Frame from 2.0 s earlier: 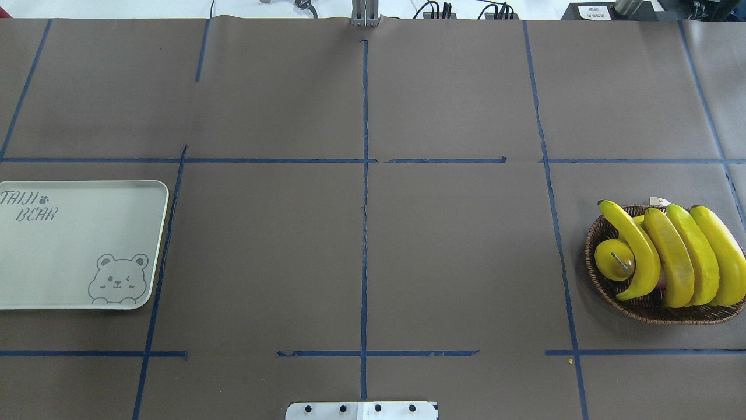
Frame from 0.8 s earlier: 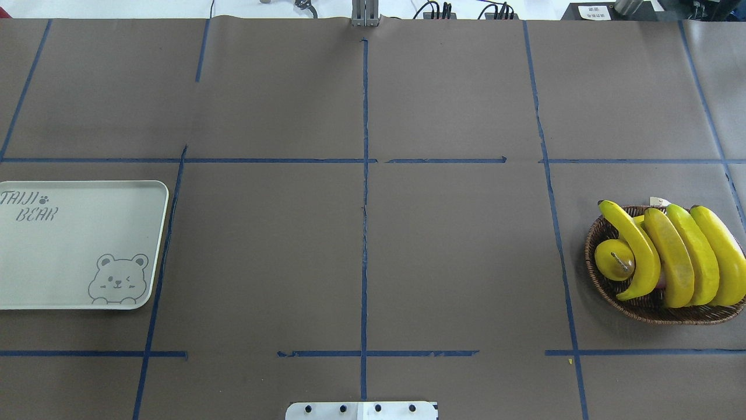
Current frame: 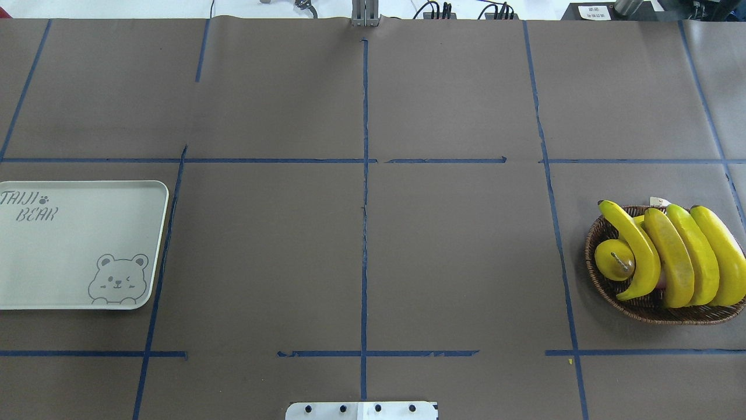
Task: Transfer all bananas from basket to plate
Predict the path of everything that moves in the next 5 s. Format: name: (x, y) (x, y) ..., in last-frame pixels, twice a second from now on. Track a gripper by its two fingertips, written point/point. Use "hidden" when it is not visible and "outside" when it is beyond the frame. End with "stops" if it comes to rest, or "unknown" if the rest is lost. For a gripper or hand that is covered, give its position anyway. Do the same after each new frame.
robot's right gripper: outside outside outside outside outside (737, 265)/outside (725, 265)/outside (716, 263)/(745, 260) (719, 263)/(737, 261) (730, 257)/outside outside

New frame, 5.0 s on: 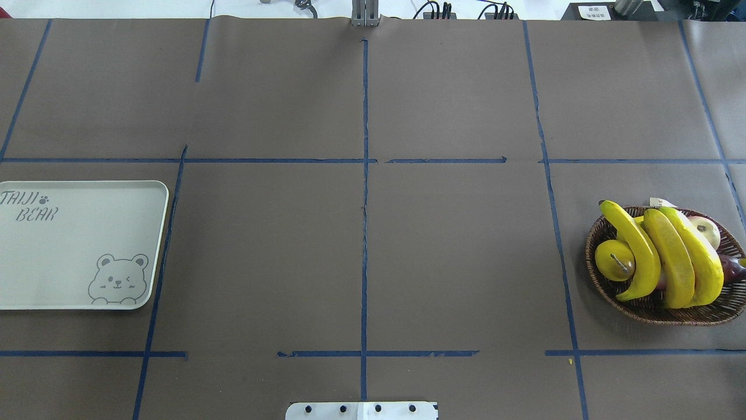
yellow banana: hidden (723, 160) (601, 143) (494, 160) (406, 182) (375, 196) (353, 208) (344, 216) (343, 215) (342, 218) (268, 201)
robot's left gripper: outside outside outside (61, 128)/(94, 112) (194, 143)/(222, 115) (269, 154)/(298, 116) (311, 179)/(343, 144) (327, 192)/(360, 158) (338, 201)/(366, 173) (344, 196)/(358, 183) (312, 173)/(325, 160)
robot's right gripper: outside (737, 155)/outside (580, 144)/(599, 147) (483, 159)/(503, 163) (394, 185)/(415, 191) (358, 203)/(380, 208) (341, 209)/(363, 214) (334, 214)/(356, 219) (333, 215)/(355, 220) (324, 211)/(369, 221) (328, 203)/(380, 216)

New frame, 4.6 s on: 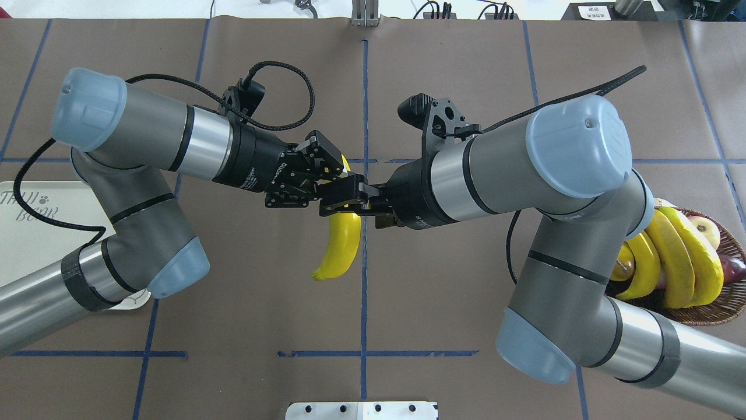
yellow banana: (342, 219) (246, 195) (132, 188) (33, 216) (4, 230) (12, 231) (19, 234) stops
robot's left gripper: (343, 195)/(357, 181) (287, 165)/(301, 151) (136, 166)/(150, 157) (18, 208)/(34, 202) outside/(16, 215) (1, 217)/(18, 212) outside/(26, 204) outside/(27, 190) outside/(25, 181) stops
robot's right gripper: (324, 210)/(372, 221) (333, 198)/(384, 211) (385, 175)/(432, 192) (417, 160)/(462, 180) (423, 159)/(468, 179) (427, 160)/(472, 179) (453, 155)/(497, 174) (545, 187)/(590, 193) (642, 243)/(688, 237) (673, 264)/(719, 257) (669, 277)/(706, 268)

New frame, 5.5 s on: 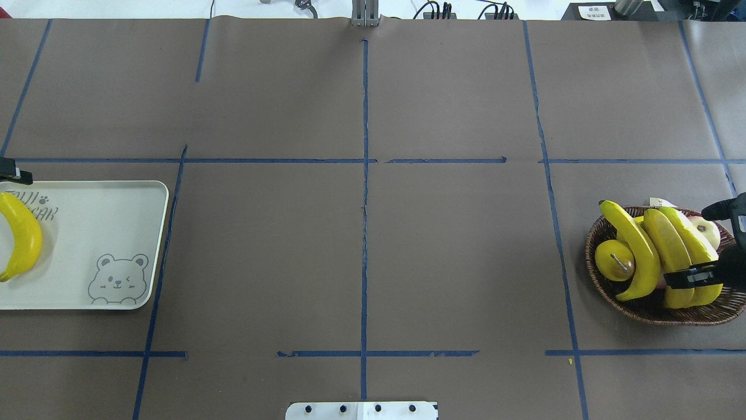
darker yellow banana: (673, 257) (673, 257) (678, 252) (694, 233) (662, 201) (541, 179) (429, 211) (359, 227) (340, 224) (331, 224) (328, 230)
robot's left gripper: outside/(29, 180) outside/(29, 180) outside/(30, 180) outside/(31, 179) outside/(34, 177) (26, 167)/(62, 149) (89, 154)/(119, 130) (198, 164)/(226, 133) (282, 192)/(314, 161) (311, 213)/(344, 184) (326, 225)/(356, 199)
robot's right gripper: (667, 280)/(699, 273) (662, 278)/(692, 271) (667, 276)/(686, 272) (690, 252)/(709, 251) (670, 208)/(685, 210) (522, 188)/(538, 191) (402, 229)/(420, 232) (341, 245)/(361, 248) (321, 241)/(341, 244) (316, 241)/(336, 244) (313, 245)/(334, 248)

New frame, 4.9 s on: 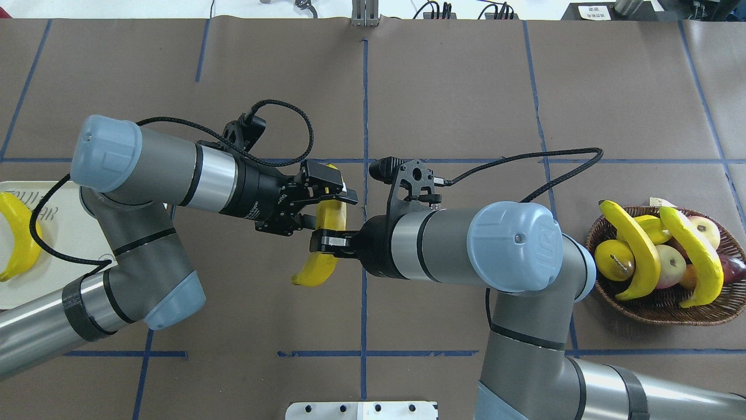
darker yellow banana: (328, 230) (331, 232) (316, 222) (223, 214) (113, 209) (86, 224) (62, 237) (51, 237) (68, 241) stops
robot's left gripper: (324, 224)/(355, 198) (337, 215)/(349, 205) (326, 204)/(338, 194) (243, 175)/(254, 167) (116, 197)/(130, 191) (83, 216)/(97, 210) (65, 224)/(80, 219) (56, 225)/(71, 221) (34, 217)/(77, 208) (54, 208)/(99, 195) (87, 192)/(132, 172)
robot's right gripper: (313, 245)/(334, 247) (315, 249)/(337, 251) (302, 248)/(352, 254) (308, 235)/(358, 244) (328, 221)/(376, 231) (333, 217)/(380, 227) (334, 216)/(381, 227) (335, 214)/(382, 225) (360, 209)/(405, 220) (482, 205)/(524, 212) (589, 230)/(632, 228)

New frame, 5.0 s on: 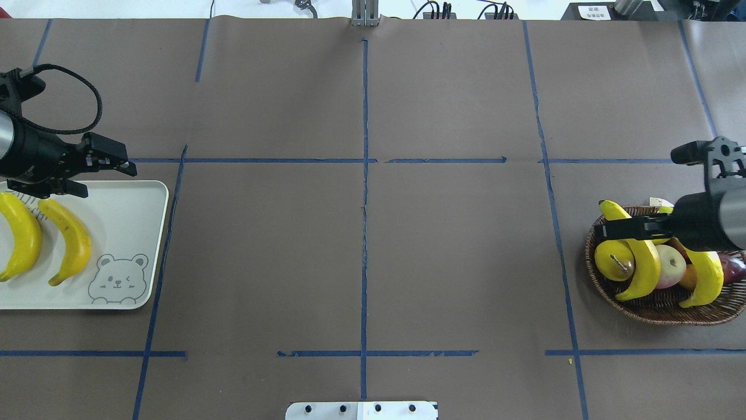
bright yellow banana: (698, 255) (698, 255) (698, 255) (698, 255) (698, 255) (699, 252) (716, 236) (718, 181) (609, 126) (440, 158) (357, 205)
robot's left gripper: (88, 192)/(133, 172) (99, 193)/(144, 173) (110, 197)/(154, 176) (112, 198)/(156, 178) (112, 198)/(156, 178) (112, 198)/(156, 178) (112, 198)/(156, 178) (113, 198)/(157, 178) (132, 195)/(175, 174) (163, 182)/(202, 159) (212, 169)/(242, 142)
robot's right gripper: (597, 232)/(639, 229) (698, 247)/(738, 238) (722, 254)/outside (713, 263)/outside (693, 272)/(727, 260) (690, 274)/(712, 266) (709, 256)/(722, 252) (744, 204)/outside (598, 135)/(610, 138) (422, 174)/(439, 177) (342, 226)/(360, 227)

